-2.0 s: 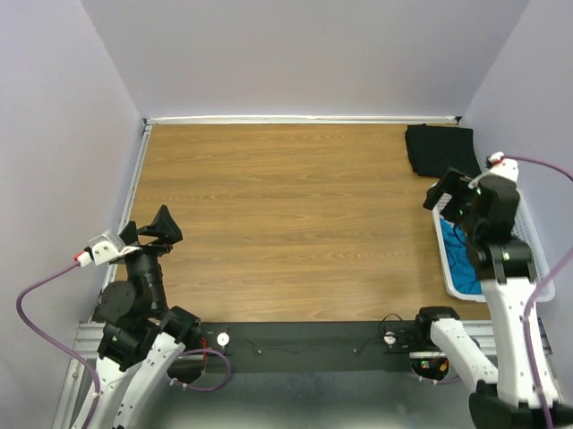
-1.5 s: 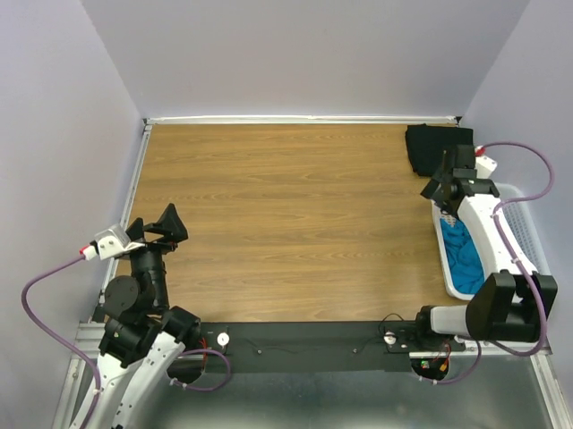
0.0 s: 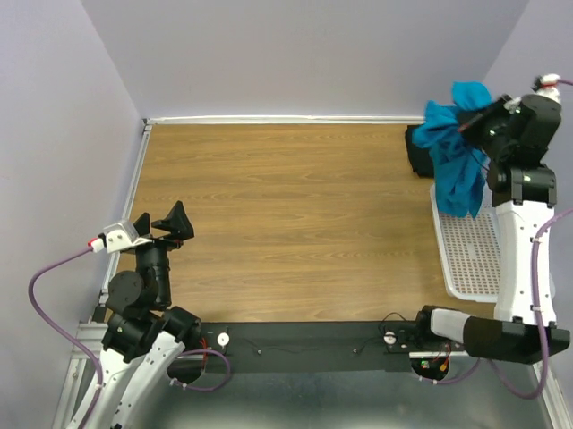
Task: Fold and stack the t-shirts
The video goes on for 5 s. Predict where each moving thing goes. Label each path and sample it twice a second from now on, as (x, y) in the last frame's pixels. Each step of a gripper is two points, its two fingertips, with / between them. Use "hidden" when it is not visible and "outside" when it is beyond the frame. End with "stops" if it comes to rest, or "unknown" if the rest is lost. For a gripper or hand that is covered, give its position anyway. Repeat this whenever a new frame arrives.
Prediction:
teal t-shirt: (457, 150) (341, 182) (282, 202) (285, 205) (283, 205) (280, 206) (278, 198) (276, 191) (280, 210) (283, 228) (283, 228)
robot's left gripper: (148, 211)/(178, 201) (149, 210)/(180, 201) (192, 200)/(221, 195) (230, 226)/(255, 217) (236, 234)/(259, 225) (244, 233)/(258, 229) (244, 227)/(244, 227) (199, 179)/(199, 179) (180, 207)/(196, 191) (234, 219)/(253, 211) (260, 198)/(281, 200)
robot's right gripper: (461, 115)/(461, 115) (307, 126)/(307, 126) (344, 190)/(367, 195) (332, 213)/(351, 214) (320, 225)/(337, 225) (310, 226)/(324, 228) (320, 226)/(320, 226) (345, 191)/(345, 191) (339, 238)/(353, 236) (338, 243)/(350, 242) (337, 239)/(349, 239)

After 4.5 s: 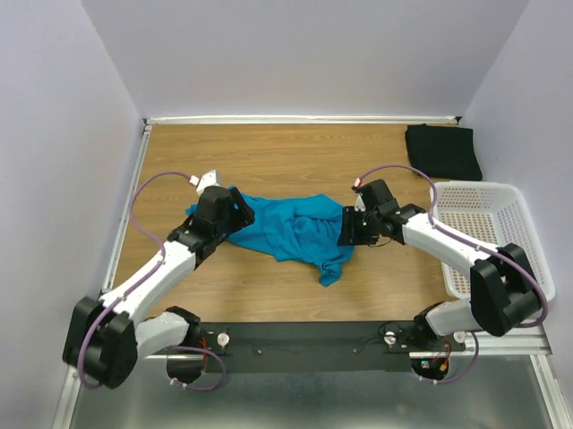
robot's left gripper: (234, 219)/(253, 211) (260, 198)/(281, 200) (268, 210)/(287, 213) (296, 226)/(311, 231) (262, 208)/(277, 209) (254, 210)/(269, 211) (261, 214)/(275, 215) (266, 216)/(276, 217) (269, 215)/(275, 215) (270, 217)/(276, 217) (274, 213)/(281, 213)

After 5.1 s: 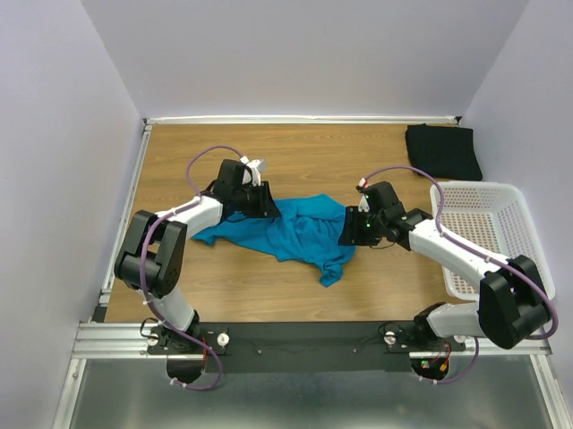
teal t-shirt: (283, 228) (283, 228) (283, 228) (281, 225) (279, 223) (272, 208) (271, 207) (271, 207) (269, 206) (255, 197) (257, 121)
robot's left gripper: (274, 214)/(281, 214) (274, 219)/(280, 219) (273, 213)/(273, 213) (254, 188)/(254, 188) (221, 172)/(221, 172) (170, 175)/(170, 175) (183, 181)/(183, 181) (185, 180)/(185, 180) (186, 179)/(186, 179) (177, 155)/(177, 155) (98, 49)/(98, 49)
robot's right gripper: (339, 242)/(351, 242) (339, 242)/(351, 242) (339, 243)/(351, 244) (344, 246)/(359, 249) (352, 241)/(352, 241) (366, 178)/(385, 180) (326, 227)/(340, 224) (319, 238)/(333, 236) (319, 232)/(331, 232) (344, 211)/(344, 211) (434, 82)/(434, 82)

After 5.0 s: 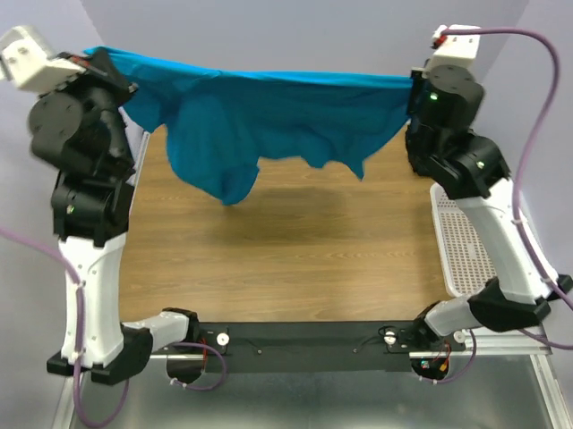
teal t-shirt: (257, 121) (240, 156) (267, 228) (283, 236) (288, 224) (288, 223) (288, 225) (288, 230) (288, 233) stops
robot's left gripper: (98, 49)/(98, 49) (0, 84)/(0, 84) (167, 99)/(167, 99) (219, 145)/(219, 145) (221, 131)/(221, 131) (218, 146)/(218, 146) (215, 153)/(215, 153) (214, 168)/(214, 168) (216, 185)/(216, 185) (219, 201)/(219, 201) (209, 209)/(225, 190)
robot's right gripper: (434, 82)/(434, 82) (491, 94)/(491, 94) (390, 133)/(390, 133) (380, 175)/(380, 175) (383, 153)/(383, 153) (385, 154)/(385, 154) (389, 151)/(389, 151) (390, 164)/(390, 164) (392, 178)/(392, 178) (390, 193)/(390, 193) (367, 193)/(385, 191)

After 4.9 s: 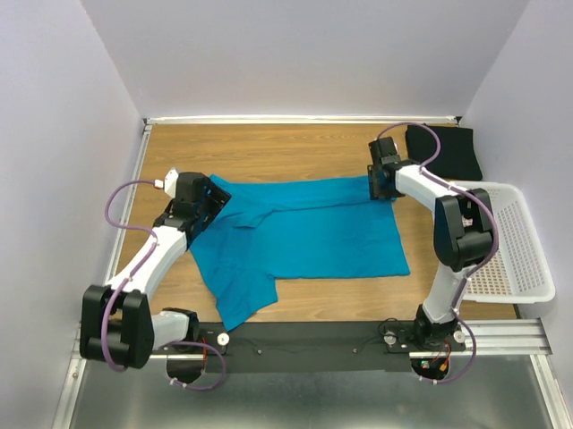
robot's left gripper: (212, 213)/(227, 194) (196, 207)/(214, 192) (199, 215)/(218, 204) (203, 218)/(221, 208) (207, 219)/(222, 211) (209, 220)/(224, 213) (216, 217)/(216, 217) (216, 218)/(216, 218) (220, 219)/(220, 219) (226, 235)/(226, 235) (224, 235)/(230, 228)
robot's right gripper: (377, 197)/(393, 196) (284, 213)/(296, 203) (251, 228)/(258, 218) (250, 225)/(253, 221) (253, 223)/(253, 223) (253, 223)/(253, 223) (253, 222)/(253, 222) (253, 214)/(253, 214) (256, 210)/(256, 210) (261, 214)/(261, 214) (273, 206)/(279, 201)

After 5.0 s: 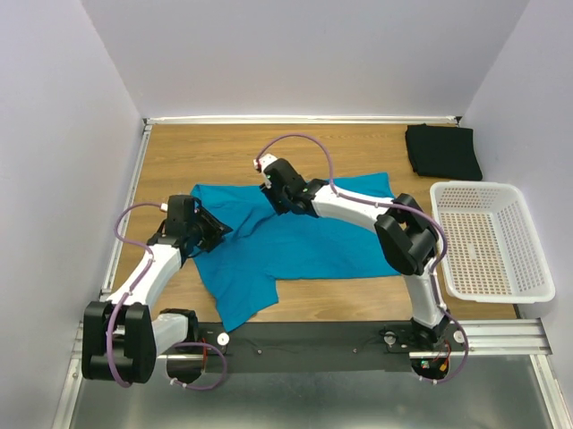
robot's left gripper: (223, 238)/(231, 228) (190, 200)/(206, 184) (194, 187)/(205, 178) (200, 189)/(204, 185) (189, 184)/(189, 184) (173, 184)/(195, 170) (197, 230)/(219, 216) (206, 232)/(226, 222) (215, 221)/(215, 221) (210, 212)/(210, 212) (201, 203)/(201, 203)
robot's right gripper: (275, 205)/(281, 200) (321, 172)/(332, 171) (332, 177)/(343, 179) (357, 180)/(368, 183) (363, 182)/(373, 186) (376, 181)/(387, 186) (384, 191)/(394, 196) (379, 192)/(386, 197) (381, 196)/(381, 196) stops

